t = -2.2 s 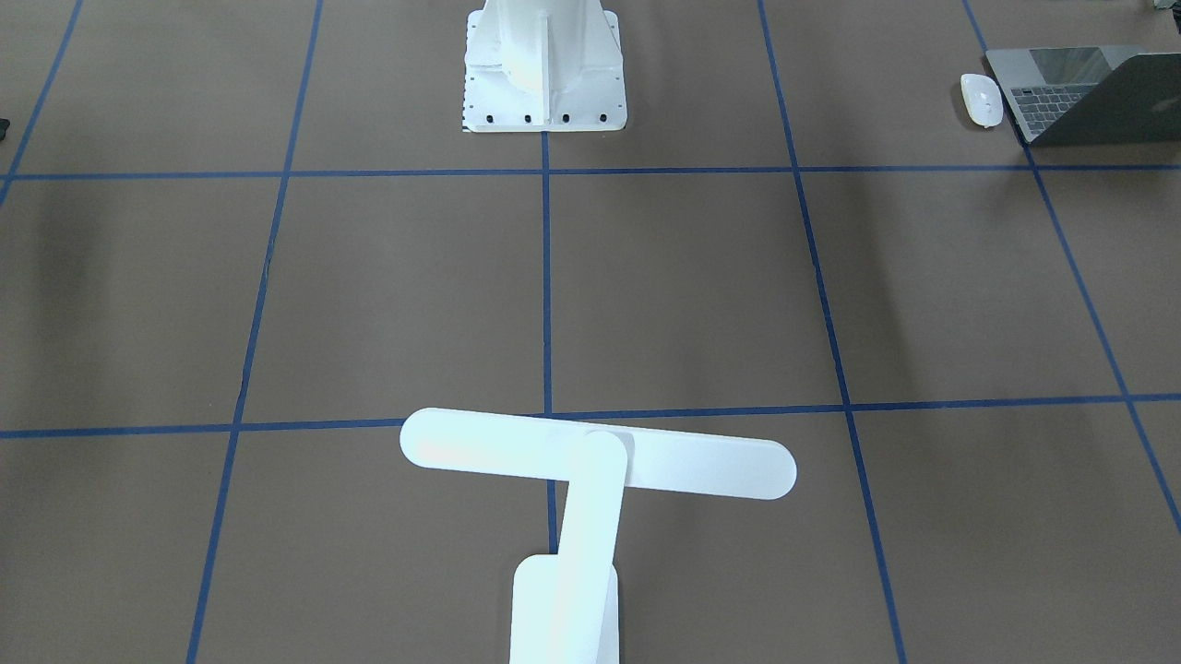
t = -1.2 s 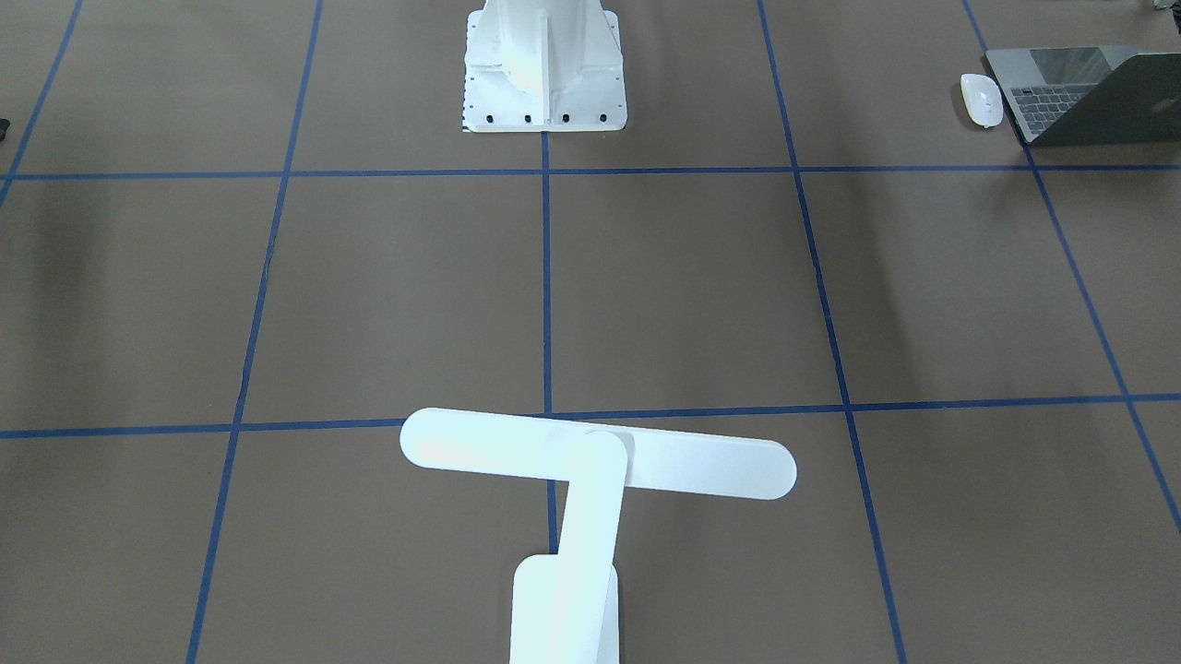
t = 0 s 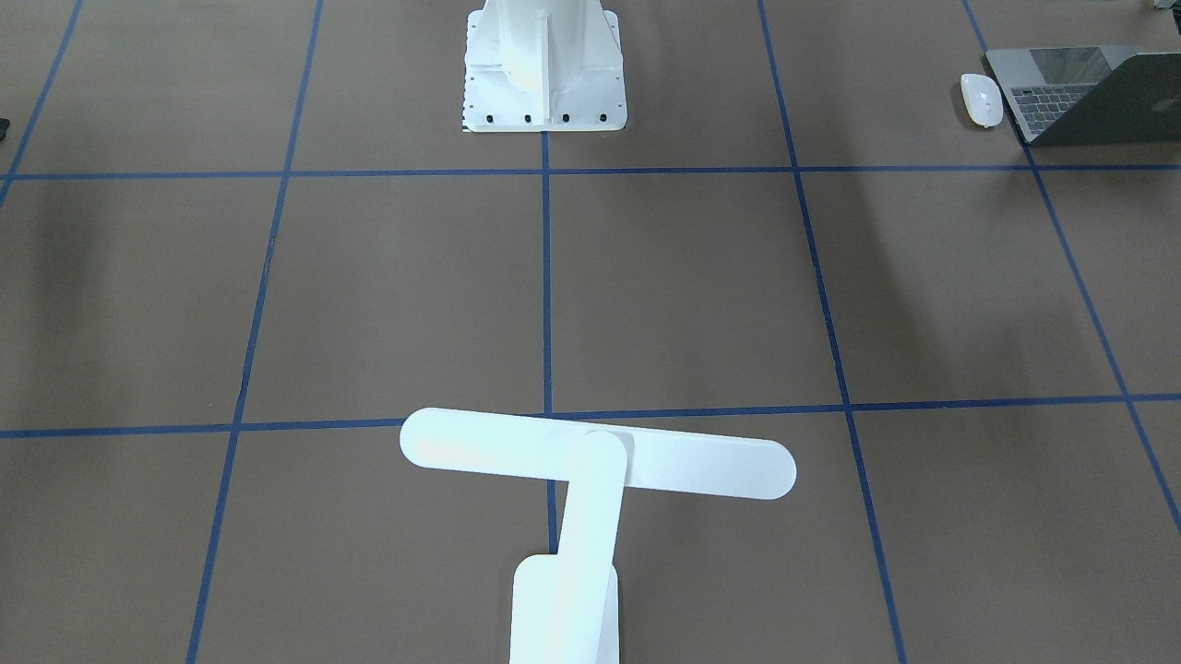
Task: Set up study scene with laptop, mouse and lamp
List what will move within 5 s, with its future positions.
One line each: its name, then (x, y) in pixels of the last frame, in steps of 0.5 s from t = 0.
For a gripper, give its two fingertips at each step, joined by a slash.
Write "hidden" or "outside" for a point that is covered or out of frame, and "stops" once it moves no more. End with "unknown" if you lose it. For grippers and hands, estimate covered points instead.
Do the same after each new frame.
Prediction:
grey laptop: (1096, 96) (1096, 96) (1096, 96) (1096, 96) (1096, 96) (1096, 96) (1098, 97) (1105, 99) (1112, 101) (1127, 141) (1143, 186)

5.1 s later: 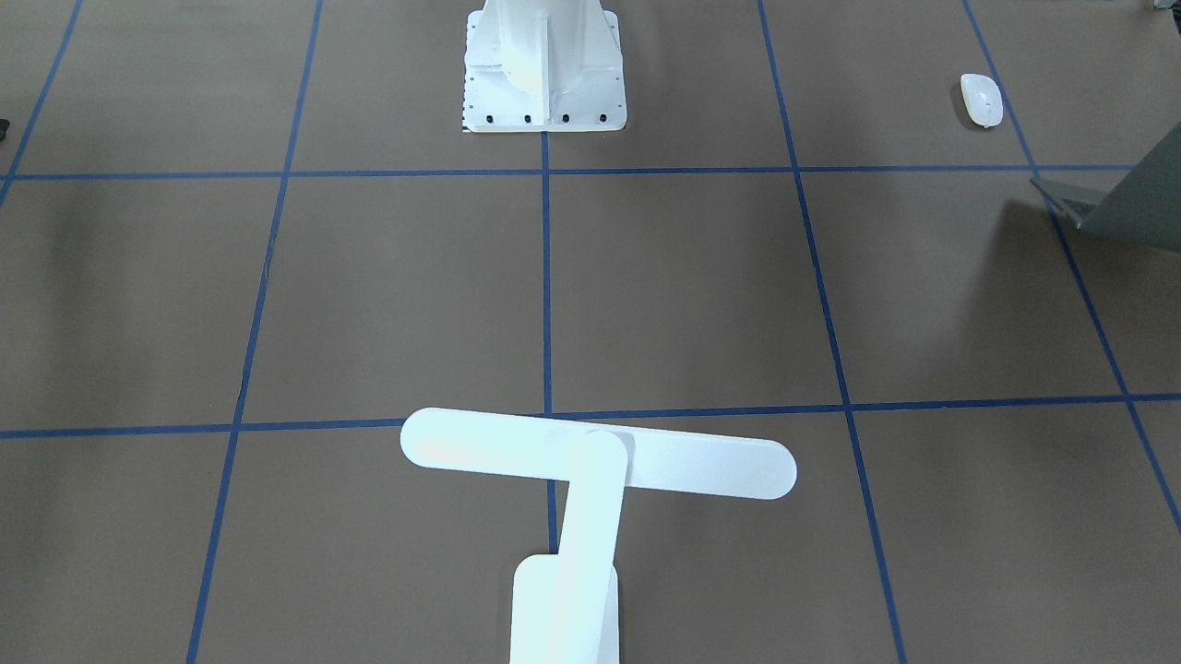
grey laptop: (1148, 199) (1031, 226) (914, 252) (779, 270) (679, 290) (632, 321) (586, 352) (565, 377) (570, 394) stops
robot's left gripper: outside outside (965, 232)/(965, 236) (784, 237)/(783, 241) (604, 275)/(604, 280) (559, 361)/(559, 366) (562, 384)/(562, 389) (558, 404)/(557, 408) (568, 424)/(568, 428) (573, 423)/(574, 437) (581, 357)/(583, 433)

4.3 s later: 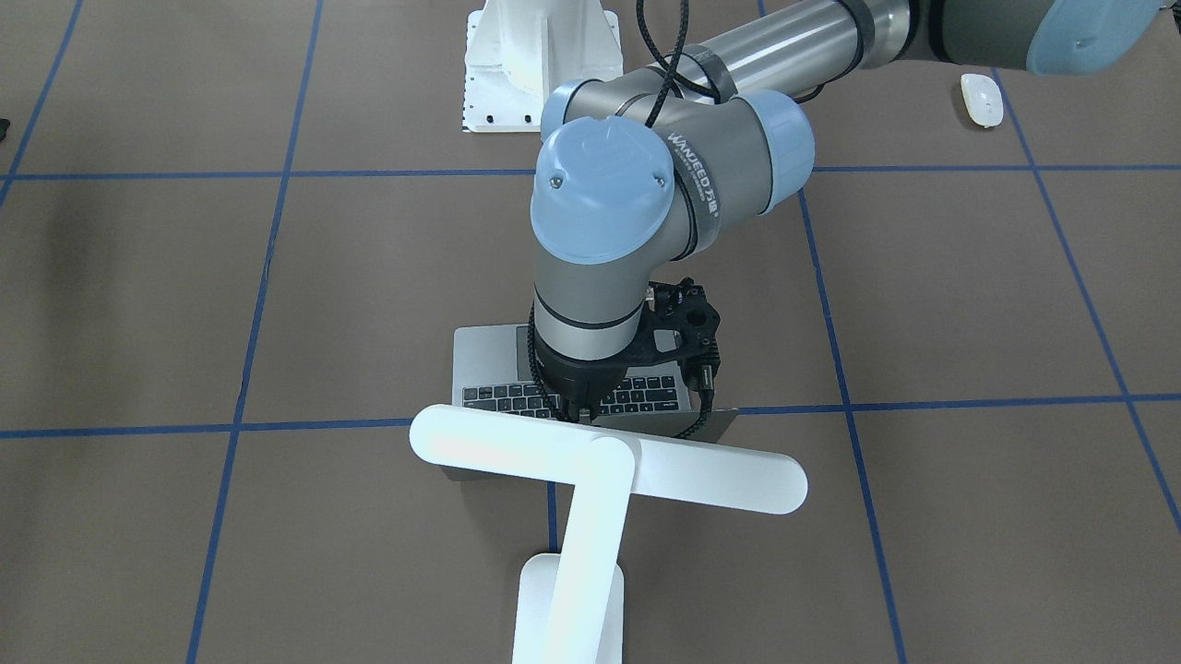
robot's left gripper: (572, 428)/(572, 432) (573, 390)/(575, 444) (613, 289)/(615, 362) (725, 188)/(702, 244) (866, 143)/(808, 167) (995, 135)/(921, 139) (1083, 150)/(1006, 147) (1157, 164)/(1077, 154) (1165, 159)/(1084, 148) (1165, 149)/(1082, 137) (1165, 139)/(1081, 125)

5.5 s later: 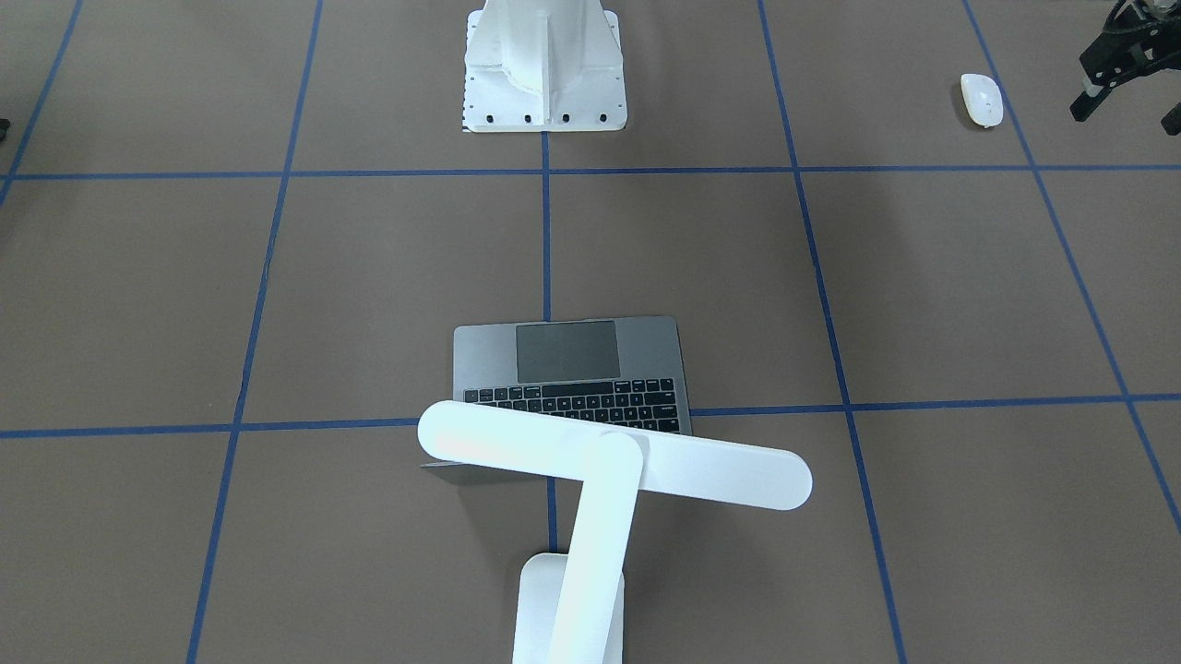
robot's left gripper: (1165, 132)/(1080, 118) (1164, 127)/(1080, 114) (1170, 122)/(1084, 109) (1171, 112)/(1086, 99) (1171, 110)/(1085, 96) (1173, 105)/(1087, 92) (1175, 97)/(1089, 84) (1175, 91)/(1088, 78) (1175, 84)/(1088, 70) stops

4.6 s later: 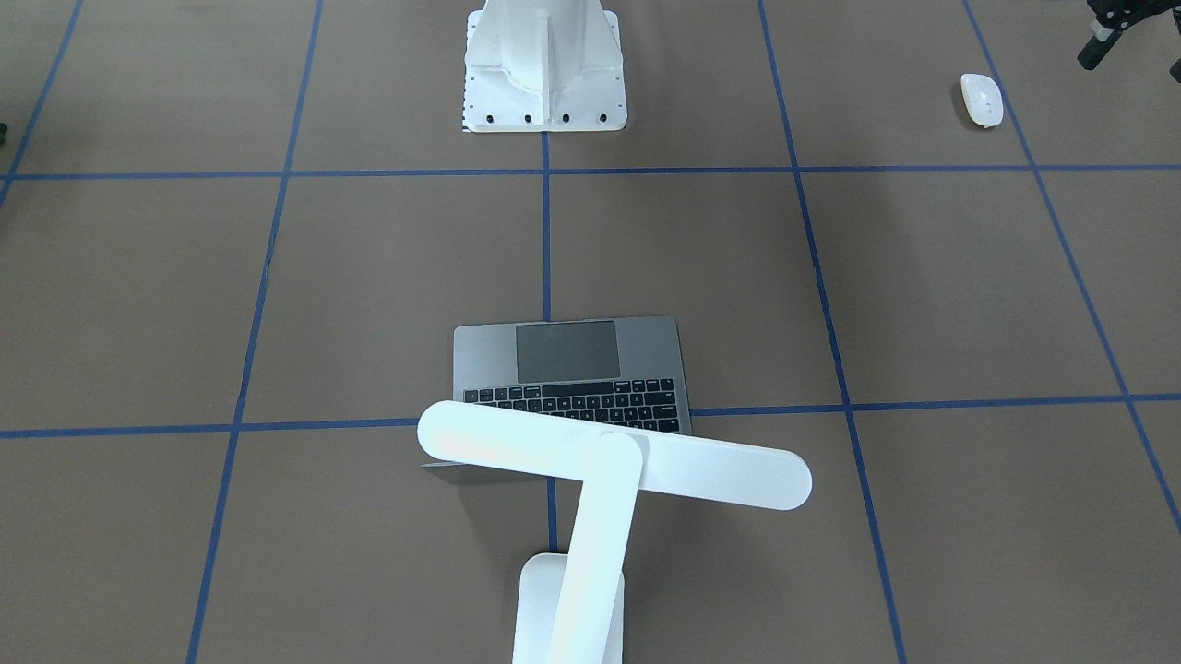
black mouse pad: (2, 133) (0, 143) (6, 206) (45, 270) (159, 323) (228, 327) (293, 328) (346, 332) (354, 347) stops
robot's left gripper: (1174, 81)/(1088, 68) (1174, 81)/(1089, 68) (1175, 88)/(1091, 77) (1176, 95)/(1094, 85) (1177, 98)/(1095, 90) outside/(1105, 87) outside/(1119, 82) stops
robot's right gripper: outside outside outside (37, 269)/(37, 269) (180, 312)/(180, 312) (285, 321)/(285, 321) (357, 324)/(357, 324) (397, 330)/(392, 340) (424, 341)/(407, 376) (396, 354)/(377, 384) (318, 338)/(291, 352)

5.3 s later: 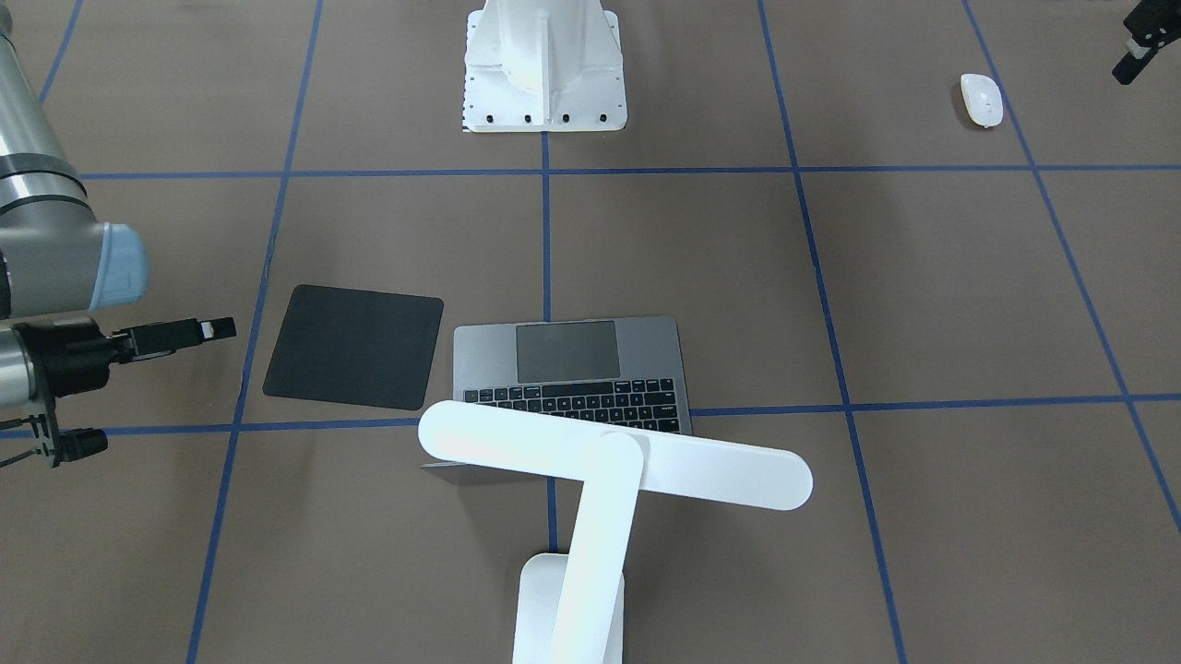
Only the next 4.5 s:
robot's left gripper: outside/(1124, 81) outside/(1123, 91) outside/(1119, 94) outside/(1122, 117) outside/(1126, 135) (1172, 110)/(1116, 105) (1126, 115)/(1075, 107) (1088, 128)/(1036, 124) (1061, 130)/(1010, 128) (1036, 125)/(986, 123)
robot's right gripper: (244, 326)/(212, 335) (94, 297)/(50, 307) outside outside stops

